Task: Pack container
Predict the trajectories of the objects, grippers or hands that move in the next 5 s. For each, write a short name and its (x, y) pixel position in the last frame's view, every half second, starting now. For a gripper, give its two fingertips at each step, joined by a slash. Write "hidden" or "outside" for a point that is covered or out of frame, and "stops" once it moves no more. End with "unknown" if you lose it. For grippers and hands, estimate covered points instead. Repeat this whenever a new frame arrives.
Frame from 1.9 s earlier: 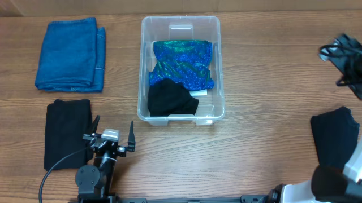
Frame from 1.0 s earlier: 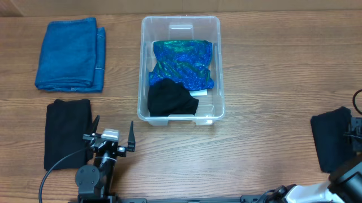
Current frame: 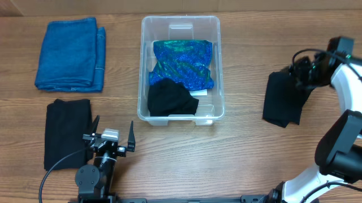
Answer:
folded black cloth: (287, 98) (285, 99) (284, 99) (284, 99) (284, 99) (277, 88) (266, 70) (222, 63) (213, 80) (205, 95) (201, 100)
robot's right gripper: (281, 72)/(286, 83) (268, 101)/(294, 106) (260, 98)/(286, 100) (264, 102)/(291, 103) (270, 102)/(294, 101) (279, 101)/(280, 101) (275, 68)/(275, 68) (228, 64)/(228, 64) (214, 79)/(214, 79) (201, 92)/(208, 93) (184, 76)/(200, 77)

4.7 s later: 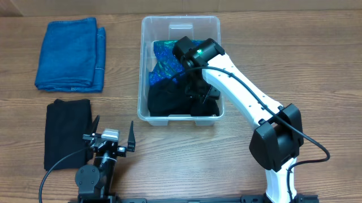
robot's right gripper: (197, 97)/(213, 98) (196, 73)/(197, 73) (185, 106)/(185, 106) (195, 107)/(196, 107) (184, 92)/(189, 93) (184, 98)/(186, 99) (202, 77)/(203, 77) (203, 80)/(205, 80) (205, 83)/(206, 84) (195, 83)/(198, 83) (193, 65)/(207, 65)

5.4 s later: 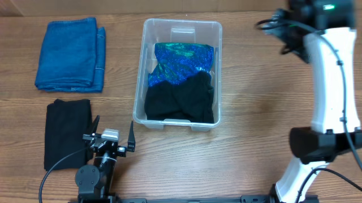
folded black cloth: (68, 134) (68, 134) (68, 134) (68, 134) (68, 134) (68, 134) (68, 134) (68, 134) (77, 128) (93, 116) (97, 114)
robot's left gripper: (99, 117)/(130, 121) (99, 117)/(130, 121) (93, 108)/(128, 116) (27, 120)/(59, 105) (49, 145)/(74, 128) (66, 134)/(73, 128) (48, 132)/(59, 125) (31, 143)/(31, 143) (57, 143)/(57, 143) (85, 121)/(85, 121) (66, 119)/(85, 105)
robot's right gripper: (279, 35)/(305, 56) (322, 62)/(341, 87) stops

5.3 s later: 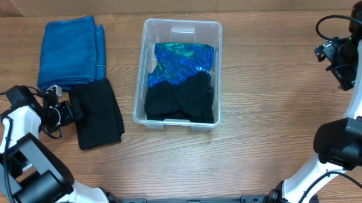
folded black cloth: (97, 114) (98, 114) (100, 108) (103, 74) (126, 51) (160, 49) (193, 46) (182, 45) (182, 59) stops
robot's left gripper: (67, 120)/(88, 109) (85, 116)/(93, 110) (93, 112)/(94, 112) (72, 71)/(73, 71) (160, 45)/(162, 45) (176, 50)/(177, 50) (181, 42)/(181, 40) (169, 40)/(170, 38) (173, 54)/(175, 28) (193, 26)/(204, 6) (167, 44)/(167, 44)

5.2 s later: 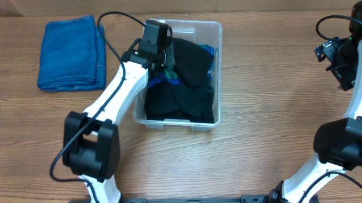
robot's left gripper: (164, 51)/(164, 51) (166, 59)/(166, 59) (178, 66)/(178, 66) (189, 63)/(189, 63) (193, 64)/(193, 64) (149, 23)/(162, 21) (46, 60)/(68, 49) (72, 82)/(73, 82) (74, 78)/(74, 78) (69, 65)/(69, 65) (83, 94)/(83, 94)

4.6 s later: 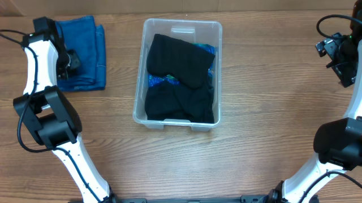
folded blue jeans: (72, 54) (72, 54) (72, 54) (72, 54) (78, 59) (78, 59) stops
robot's left gripper: (73, 73)/(73, 73) (83, 95)/(83, 95) (43, 43)/(43, 43) (65, 73)/(65, 73) (84, 82)/(84, 82) (75, 62)/(85, 55) (29, 83)/(49, 66) (49, 81)/(65, 69) (46, 76)/(63, 65) (58, 72)/(70, 63) (65, 65)/(67, 63)

